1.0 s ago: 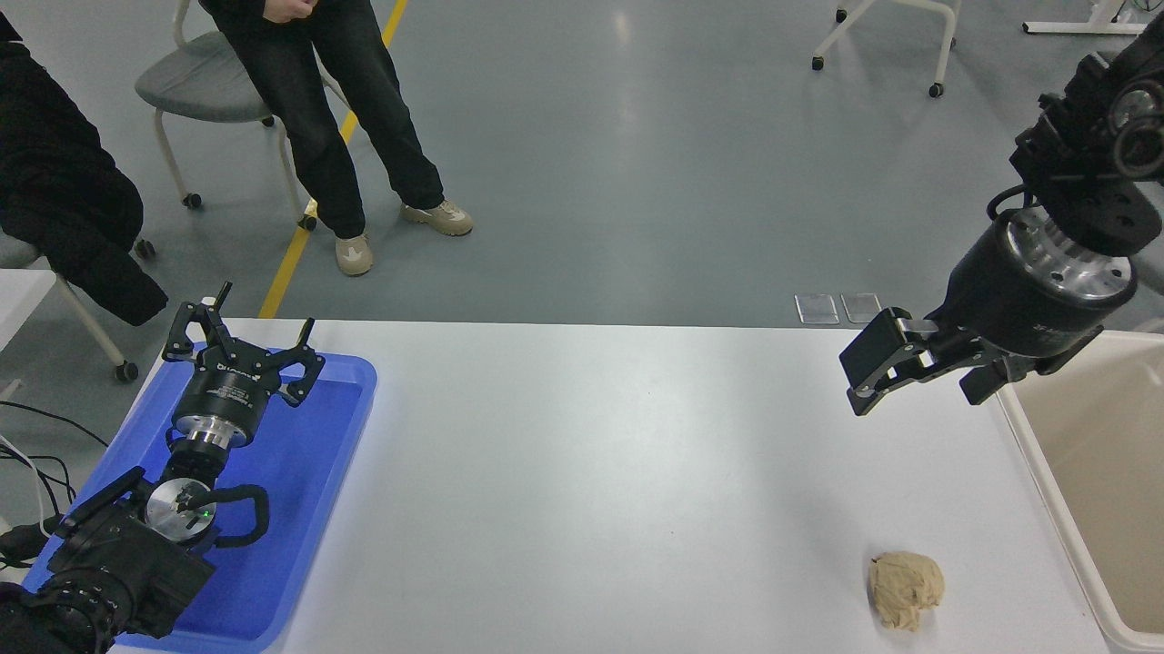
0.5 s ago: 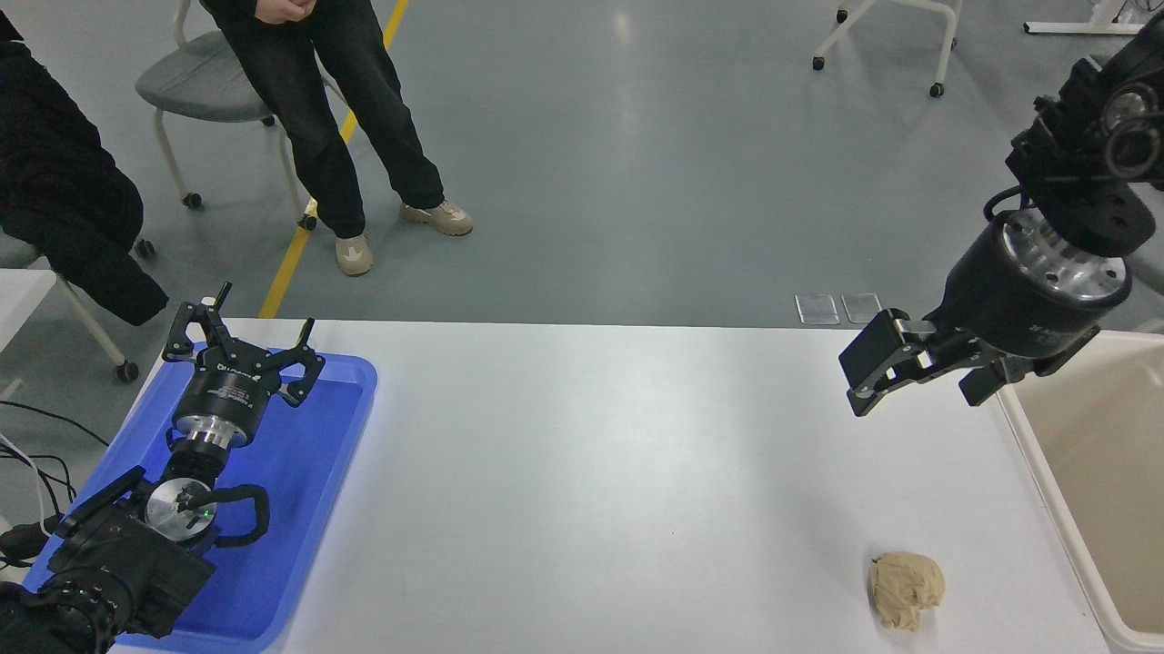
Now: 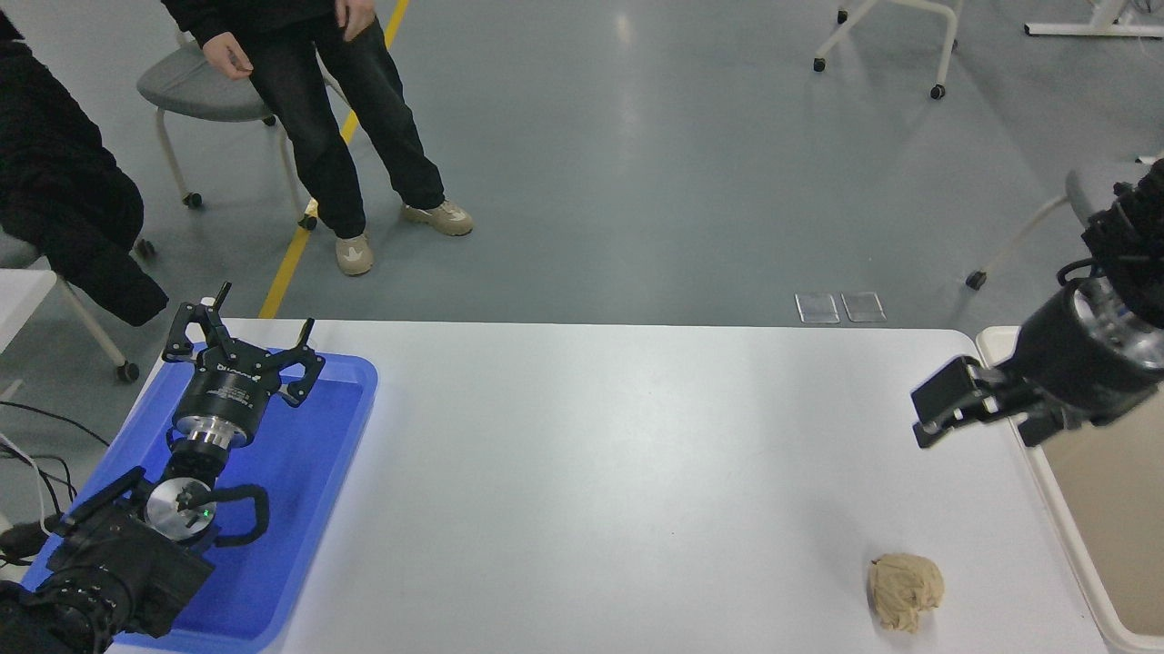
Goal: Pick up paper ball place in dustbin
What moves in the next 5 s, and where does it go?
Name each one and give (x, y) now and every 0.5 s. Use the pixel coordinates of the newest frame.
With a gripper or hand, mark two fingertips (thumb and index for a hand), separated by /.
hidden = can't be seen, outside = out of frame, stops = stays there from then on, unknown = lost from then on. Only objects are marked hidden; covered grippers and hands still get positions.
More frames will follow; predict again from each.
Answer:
crumpled brown paper ball: (906, 589) (906, 589) (906, 589) (907, 587) (930, 564) (1012, 463) (1059, 381) hidden hidden (1142, 476) (1118, 476)
human hand on the left: (249, 64)/(242, 78) (190, 58)/(184, 71) (226, 56)/(218, 67) (222, 49)/(215, 58) (224, 50)/(218, 59) (244, 54)/(235, 62) (299, 50)/(291, 61) (401, 42)/(390, 51) (485, 54)/(476, 63) (570, 54)/(561, 64) (629, 2)/(618, 9)
human hand on the right: (342, 22)/(349, 40) (371, 4)/(376, 15) (375, 15)/(382, 29) (366, 9)/(371, 21) (358, 7)/(362, 16) outside outside outside outside outside outside
robot's right gripper: (918, 431)/(1017, 432) (938, 533)/(1021, 543) (898, 563)/(973, 579) (890, 578)/(917, 584) (933, 563)/(933, 563) (1015, 433)/(1015, 433) (1066, 362)/(1066, 362) outside outside (1135, 451)/outside (1108, 448)/outside

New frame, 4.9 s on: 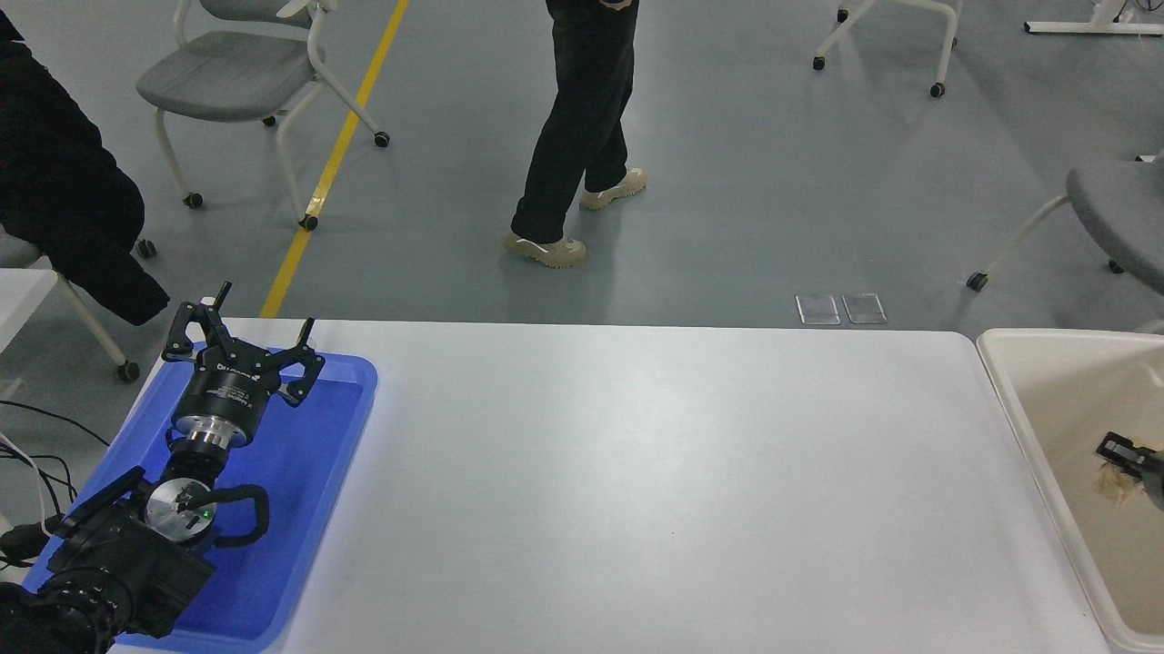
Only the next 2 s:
robot's right gripper: (1108, 447)/outside (1099, 431)/outside (940, 271)/(942, 337) (834, 203)/(786, 267) (921, 278)/(858, 325)

